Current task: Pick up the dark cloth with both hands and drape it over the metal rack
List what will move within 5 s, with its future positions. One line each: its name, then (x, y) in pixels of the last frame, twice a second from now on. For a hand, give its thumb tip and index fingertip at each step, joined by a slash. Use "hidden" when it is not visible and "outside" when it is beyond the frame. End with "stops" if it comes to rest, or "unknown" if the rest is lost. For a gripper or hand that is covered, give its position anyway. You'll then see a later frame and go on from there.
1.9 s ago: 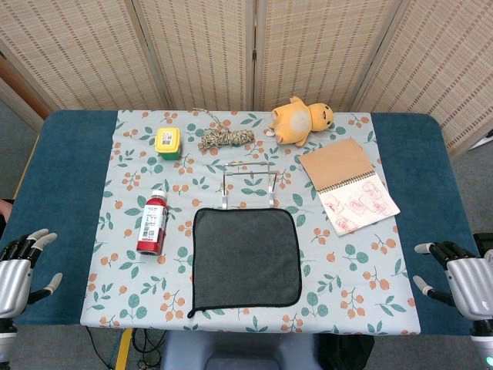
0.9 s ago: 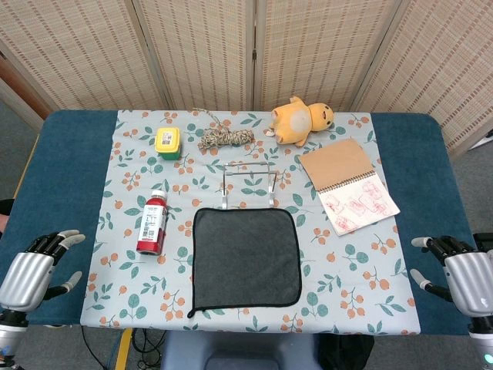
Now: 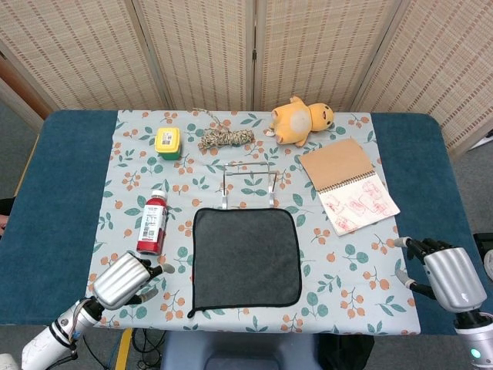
left robot hand: (156, 291)/(173, 270) (183, 301)/(201, 283) (193, 306)/(213, 291) (195, 307)/(214, 292) (198, 307)/(216, 292) (203, 304)/(218, 292) (207, 299)/(217, 292) stops
right robot hand: (397, 271)/(394, 244) (382, 279)/(377, 251) (377, 282)/(371, 256) (378, 283)/(372, 256) (379, 283)/(374, 257) (381, 282)/(376, 257) (377, 284)/(372, 259) (355, 291)/(345, 267) (323, 298)/(309, 278) (305, 302)/(291, 284) (296, 302)/(283, 286)

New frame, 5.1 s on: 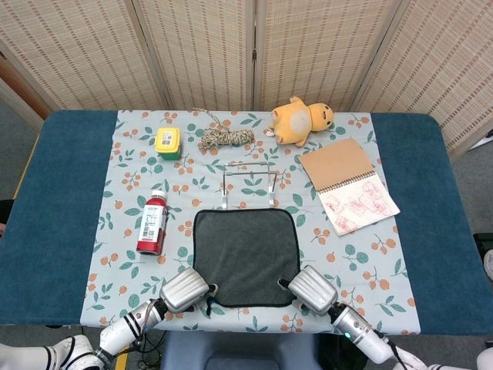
dark gray and blue cloth: (246, 258) (246, 257) (246, 252) (246, 237) (252, 221) (254, 197) (250, 181) (244, 173) (246, 172) (248, 174) (252, 187)
left robot hand: (208, 299)/(214, 294) (207, 298)/(213, 293) (205, 284)/(211, 280) (213, 242)/(218, 235) (221, 206)/(227, 198) (220, 171)/(224, 163) (213, 147)/(216, 139) (206, 133)/(206, 125) (213, 133)/(213, 126) (207, 134)/(209, 121) (204, 146)/(206, 111)
right robot hand: (294, 301)/(281, 287) (287, 294)/(280, 286) (281, 288)/(277, 278) (281, 255)/(279, 243) (287, 216)/(285, 206) (292, 182)/(291, 174) (286, 161)/(285, 151) (282, 157)/(282, 147) (287, 146)/(287, 139) (285, 147)/(284, 133) (288, 157)/(282, 112)

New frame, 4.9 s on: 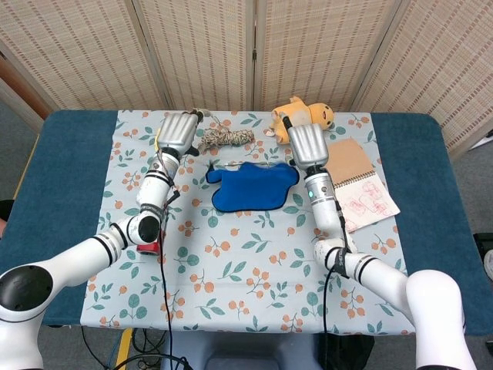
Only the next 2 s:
left robot hand: (206, 145)/(210, 114) (188, 154)/(188, 107) (144, 175)/(144, 137) (91, 214)/(88, 176) (59, 249)/(54, 210)
right robot hand: (287, 157)/(280, 114) (297, 164)/(292, 118) (328, 196)/(327, 179) (365, 237)/(366, 225) (398, 263)/(398, 251)

